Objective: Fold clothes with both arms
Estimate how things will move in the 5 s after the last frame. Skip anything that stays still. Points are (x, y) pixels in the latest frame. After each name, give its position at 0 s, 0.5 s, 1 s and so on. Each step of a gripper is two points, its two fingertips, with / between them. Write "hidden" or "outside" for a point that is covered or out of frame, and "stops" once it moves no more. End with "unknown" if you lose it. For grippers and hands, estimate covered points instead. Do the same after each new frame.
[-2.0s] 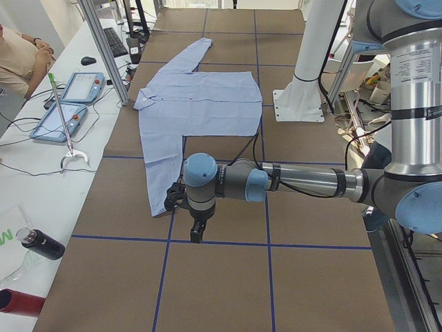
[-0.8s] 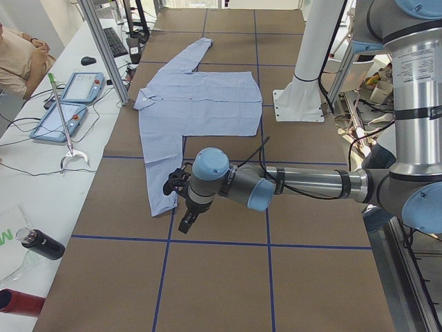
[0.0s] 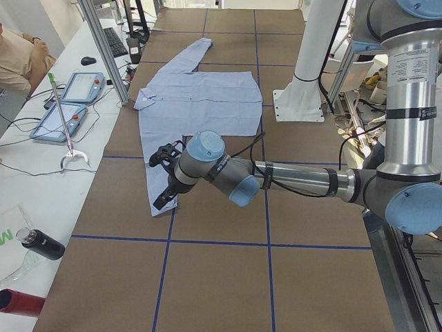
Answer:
robot's left gripper: (152, 201)/(172, 186) (145, 197)/(166, 183) (145, 196)/(165, 182) (146, 198)/(166, 183) stops
robot's right gripper: (216, 7)/outside (213, 18)/(212, 12) (211, 35)/(212, 30) (211, 38)/(212, 33) (208, 40)/(209, 36) (208, 42)/(209, 38) (209, 43)/(210, 39) (209, 43)/(210, 41) (207, 41)/(207, 41) (193, 43)/(193, 43) (180, 58)/(180, 58)

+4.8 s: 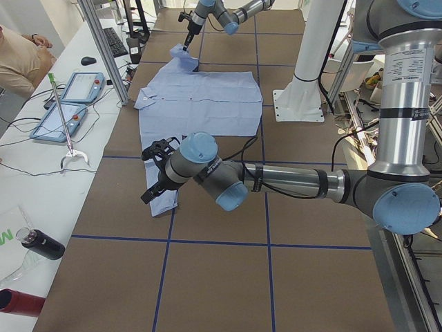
robot's left gripper: (147, 200)/(167, 185) (147, 200)/(167, 185) (147, 200)/(168, 186) (147, 200)/(168, 186) (147, 201)/(167, 187) (146, 202)/(167, 188) (159, 203)/(175, 187) (163, 200)/(173, 182) (166, 202)/(173, 183) (167, 208)/(174, 190) (166, 208)/(171, 192)
robot's right gripper: (184, 52)/(184, 51) (173, 66)/(173, 66) (175, 89)/(175, 89) (179, 106)/(181, 102) (177, 105)/(182, 94) (174, 83)/(179, 73) (185, 45)/(186, 37) (196, 22)/(195, 16) (201, 18)/(200, 12) stops

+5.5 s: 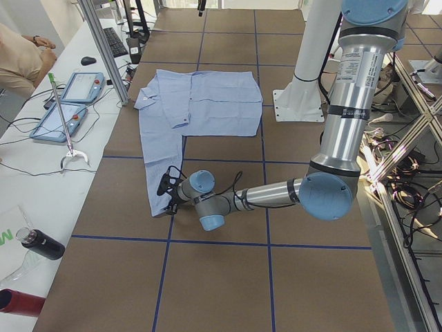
light blue shirt: (189, 116) (189, 116) (190, 115) (190, 114) (191, 112) (193, 110) (195, 108) (196, 105) stops
robot's left gripper: (166, 208)/(171, 194) (168, 207)/(171, 196) (170, 200)/(170, 199) (170, 182)/(171, 182) (160, 148)/(160, 148) (169, 111)/(169, 110) (177, 87)/(177, 87) (182, 79)/(182, 79) (189, 78)/(189, 78) (191, 76)/(191, 76) (193, 76)/(194, 70)

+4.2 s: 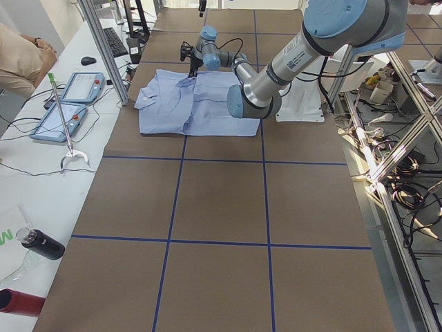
robot's left gripper: (190, 78)/(190, 77) (192, 76)/(192, 75) (194, 76)/(196, 66) (199, 75)/(204, 63) (212, 89)/(218, 75) (223, 114)/(228, 100) (237, 127)/(241, 115) (243, 130)/(246, 118) (244, 131)/(246, 120) (246, 134)/(246, 124) (247, 135)/(247, 125)
robot's right gripper: (201, 18)/(200, 12) (201, 18)/(200, 12) (201, 18)/(200, 12) (206, 26)/(207, 21) (223, 41)/(225, 36) (236, 53)/(239, 47) (240, 55)/(242, 49) stops

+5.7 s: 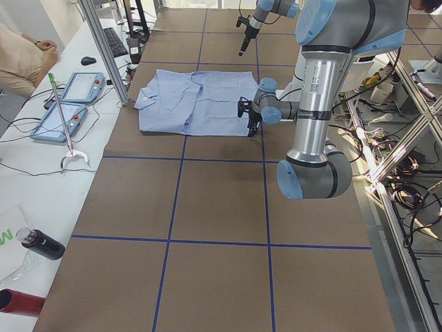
robot's right gripper: (240, 56)/(242, 50) (240, 56)/(242, 50) (240, 57)/(242, 50) (239, 57)/(242, 50) (240, 58)/(242, 51) (240, 64)/(242, 58) (244, 68)/(246, 65) (246, 70)/(247, 69) (247, 73)/(248, 71) stops

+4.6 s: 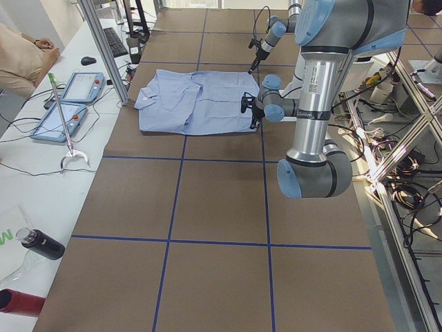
light blue shirt: (197, 104) (201, 100) (204, 96) (207, 94) (208, 99) (209, 104) (204, 104) (203, 103) stops
robot's left gripper: (251, 128)/(251, 128) (251, 128)/(251, 128) (253, 114)/(253, 114) (268, 88)/(268, 88) (257, 88)/(257, 88) (224, 95)/(224, 95) (201, 101)/(201, 101) (187, 111)/(187, 111) (176, 123)/(176, 122) (173, 127)/(173, 127) (173, 126)/(173, 126)
robot's right gripper: (249, 74)/(250, 72) (250, 74)/(250, 74) (251, 65)/(251, 65) (258, 43)/(258, 43) (249, 36)/(249, 36) (222, 43)/(222, 43) (203, 47)/(203, 47) (190, 56)/(190, 56) (184, 63)/(184, 63) stops

